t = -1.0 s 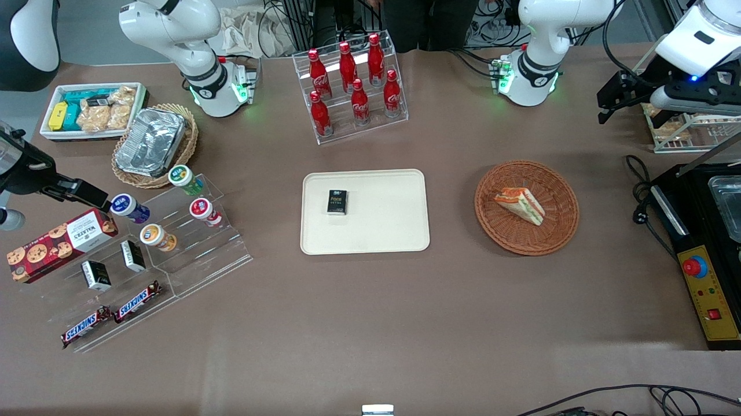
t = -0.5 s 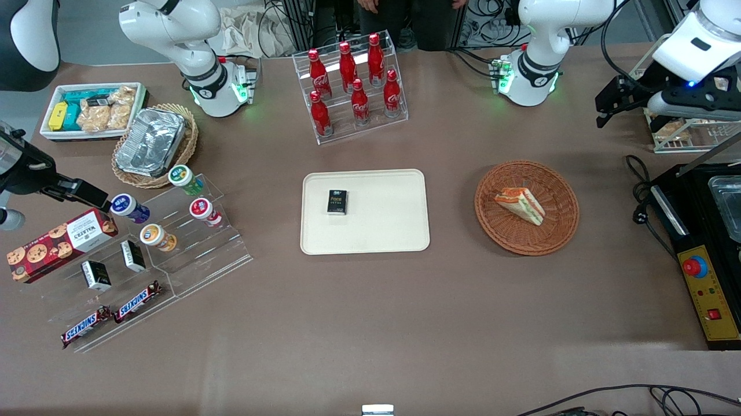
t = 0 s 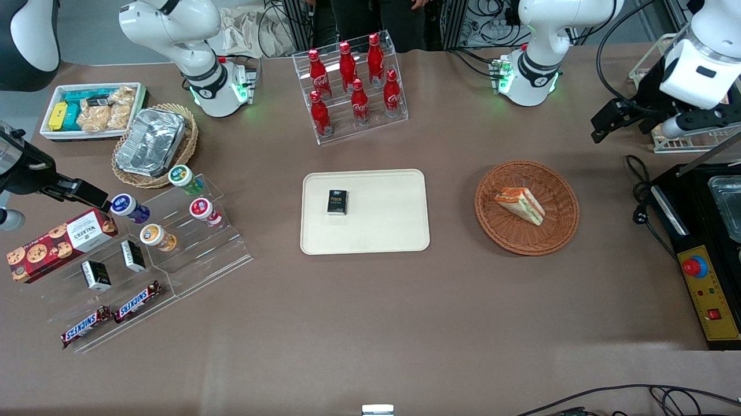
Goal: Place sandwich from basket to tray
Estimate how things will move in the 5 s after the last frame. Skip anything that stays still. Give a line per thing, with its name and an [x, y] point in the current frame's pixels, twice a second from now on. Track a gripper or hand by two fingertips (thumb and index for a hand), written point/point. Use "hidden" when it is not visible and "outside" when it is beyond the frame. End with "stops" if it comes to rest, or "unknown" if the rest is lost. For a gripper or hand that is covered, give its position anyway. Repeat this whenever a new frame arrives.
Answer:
wrapped triangular sandwich: [521, 205] [521, 205] [521, 205] [521, 205] [521, 205] [521, 205] [521, 205] [522, 206] [521, 204] [498, 197] [467, 194]
human hand on the left: outside outside [398, 13]/[394, 20] [395, 8]/[392, 15] [367, 12]/[365, 20] [321, 15]/[320, 25] [329, 18]/[327, 28] [358, 19]/[356, 28] [403, 17]/[401, 25] [379, 19]/[377, 29] [354, 21]/[352, 32]
human hand on the right: [413, 3]/[413, 9] outside outside [478, 8]/[478, 15] [463, 11]/[464, 20] [409, 10]/[410, 18] [416, 3]/[417, 10] [445, 5]/[446, 11] [482, 11]/[483, 18] [465, 16]/[464, 25] [445, 17]/[444, 28]
gripper: [595, 140]/[638, 132] [572, 162]/[601, 138] [553, 180]/[572, 150] [535, 196]/[551, 168] [524, 207]/[538, 182] [517, 216]/[530, 190] [511, 214]/[522, 195] [514, 212]/[519, 204] [523, 196]/[527, 191] [499, 182]/[505, 178] [450, 173]/[458, 171]

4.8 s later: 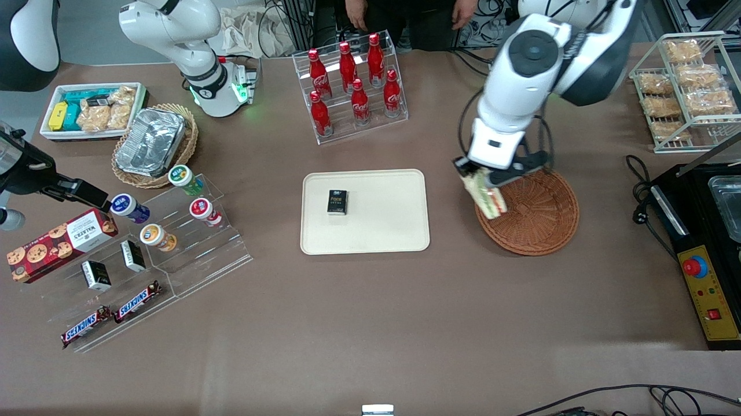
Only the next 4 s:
wrapped triangular sandwich: [485, 193] [445, 195] [420, 198] [414, 201] stops
human hand on the left: [365, 21]/[364, 31] [339, 22]/[338, 33] [325, 23]/[325, 34] [325, 24]/[326, 35] [325, 25]/[326, 36] [324, 25]/[326, 35] [323, 24]/[324, 35] [324, 24]/[324, 35] [330, 24]/[330, 35]
human hand on the right: [455, 18]/[454, 29] [432, 16]/[431, 26] [416, 14]/[417, 22] [410, 11]/[412, 18] [406, 8]/[410, 14] [408, 9]/[411, 16] [411, 10]/[412, 17] [416, 10]/[418, 17] [424, 12]/[424, 20]
gripper: [471, 177]/[478, 174] [426, 169]/[433, 168] [404, 184]/[411, 183] [403, 188]/[409, 188] [402, 192]/[409, 192] [392, 194]/[417, 195] [431, 185]/[468, 182] [502, 180]/[546, 177] [577, 154]/[626, 155]

